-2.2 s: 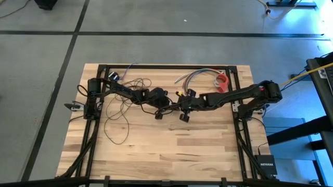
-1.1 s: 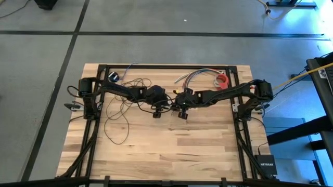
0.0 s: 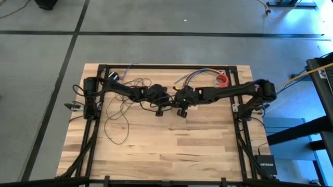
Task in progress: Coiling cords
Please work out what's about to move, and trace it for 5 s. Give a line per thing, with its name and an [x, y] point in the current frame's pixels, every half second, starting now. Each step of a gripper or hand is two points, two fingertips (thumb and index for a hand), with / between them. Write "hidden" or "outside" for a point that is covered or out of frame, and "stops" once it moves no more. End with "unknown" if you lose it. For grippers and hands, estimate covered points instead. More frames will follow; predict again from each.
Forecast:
black power adapter: [174, 104] [173, 102] [173, 102] [173, 102] [173, 102] [173, 102] [173, 101] [170, 97] stops
robot's left gripper: [172, 106]/[172, 106] [169, 105]/[169, 105] [170, 105]/[170, 105] [169, 105]/[169, 106] [168, 98]/[168, 102] [174, 101]/[173, 105] [171, 101]/[171, 102] [166, 101]/[166, 101] stops
robot's right gripper: [177, 105]/[178, 102] [177, 101]/[178, 98] [175, 101]/[175, 98] [175, 100]/[175, 99] [175, 99]/[176, 99] [175, 99]/[176, 99] [176, 100]/[177, 99] [180, 97]/[180, 95] [174, 96]/[174, 94] stops

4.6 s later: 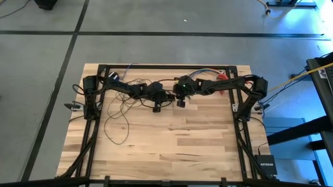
black power adapter: [170, 98] [170, 97] [170, 97] [170, 97] [173, 98] [182, 101] [182, 102] [183, 103] [184, 103] [178, 95] [179, 90]
robot's left gripper: [167, 101]/[167, 101] [167, 101]/[167, 101] [160, 99]/[160, 102] [160, 94]/[160, 97] [158, 92]/[158, 94] [156, 92]/[156, 93] [160, 92]/[160, 94] [160, 92]/[160, 95] [156, 92]/[156, 92] [142, 88]/[142, 88] [144, 88]/[144, 88]
robot's right gripper: [173, 96]/[173, 93] [173, 95]/[173, 94] [174, 95]/[174, 94] [174, 96]/[174, 95] [179, 96]/[179, 96] [188, 100]/[188, 100] [189, 101]/[189, 101] [189, 101]/[189, 101] [189, 101]/[189, 101] [193, 102]/[193, 102] [190, 100]/[190, 99]

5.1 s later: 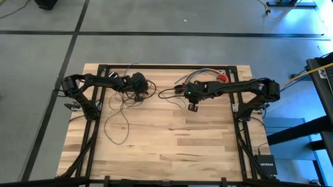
black power adapter: [179, 89] [179, 89] [179, 89] [179, 89] [179, 89] [179, 89] [176, 89] [170, 92] [162, 102] stops
robot's left gripper: [144, 88]/[144, 88] [145, 87]/[145, 91] [148, 83]/[149, 88] [150, 96]/[150, 102] [152, 95]/[152, 101] [152, 96]/[152, 101] [152, 95]/[152, 101] [152, 95]/[152, 100] [157, 95]/[157, 101] [159, 96]/[159, 102] [160, 99]/[160, 100]
robot's right gripper: [190, 99]/[190, 97] [186, 98]/[188, 93] [186, 98]/[187, 92] [185, 95]/[186, 89] [180, 81]/[182, 75] [180, 89]/[180, 83] [180, 88]/[180, 87] [173, 88]/[173, 88] [164, 100]/[164, 99] stops

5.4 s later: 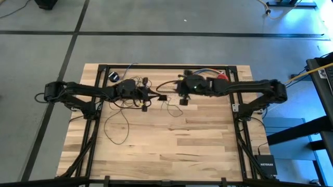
black power adapter: [163, 98] [161, 80] [160, 79] [160, 79] [161, 80] [161, 81] [161, 81] [161, 81] [161, 81] [162, 80] [161, 78]
robot's left gripper: [160, 95]/[160, 95] [156, 78]/[156, 78] [155, 77]/[155, 77] [155, 77]/[155, 77] [156, 78]/[156, 78] [156, 79]/[156, 79] [156, 79]/[156, 79] [156, 79]/[156, 79] [156, 79]/[156, 79] [156, 78]/[156, 78] [155, 76]/[155, 76]
robot's right gripper: [172, 90]/[173, 85] [180, 91]/[183, 85] [167, 89]/[170, 84] [166, 90]/[168, 86] [165, 88]/[165, 88] [160, 89]/[161, 87] [159, 92]/[161, 88] [164, 91]/[166, 87] [165, 91]/[166, 90] [162, 88]/[162, 88] [153, 88]/[153, 87]

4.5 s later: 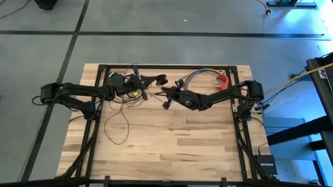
robot's right gripper: [162, 88]/[162, 88] [153, 88]/[153, 87] [153, 85]/[153, 85] [165, 75]/[165, 74] [177, 81]/[177, 80] [170, 96]/[172, 92] [167, 102]/[169, 97] [166, 101]/[167, 99] [165, 92]/[165, 92] [168, 92]/[168, 92] [157, 93]/[157, 93]

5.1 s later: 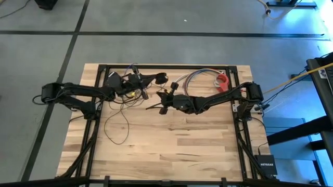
black power adapter: [161, 78] [162, 80] [161, 82] [160, 82] [159, 77] [160, 80] [160, 85] [158, 93] [159, 96] [160, 95] [161, 95]
human hand: outside outside outside outside outside [67, 10]/[65, 14] [121, 10]/[119, 14] [166, 14]/[163, 18] [211, 21]/[207, 24] [255, 29]/[251, 32] [283, 33]/[278, 35]
robot's left gripper: [156, 75]/[156, 75] [157, 78]/[157, 78] [157, 80]/[157, 80] [154, 77]/[154, 77] [152, 72]/[152, 72] [157, 75]/[157, 76] [157, 83]/[157, 83] [158, 93]/[158, 93] [159, 94]/[159, 94] [159, 93]/[159, 93] [160, 91]/[160, 91]
robot's right gripper: [157, 92]/[157, 92] [163, 89]/[163, 88] [173, 86]/[173, 86] [167, 90]/[167, 89] [160, 87]/[160, 87] [158, 90]/[158, 89] [171, 95]/[171, 95] [171, 108]/[172, 103] [176, 109]/[177, 104] [177, 96]/[178, 90] [167, 88]/[168, 82]

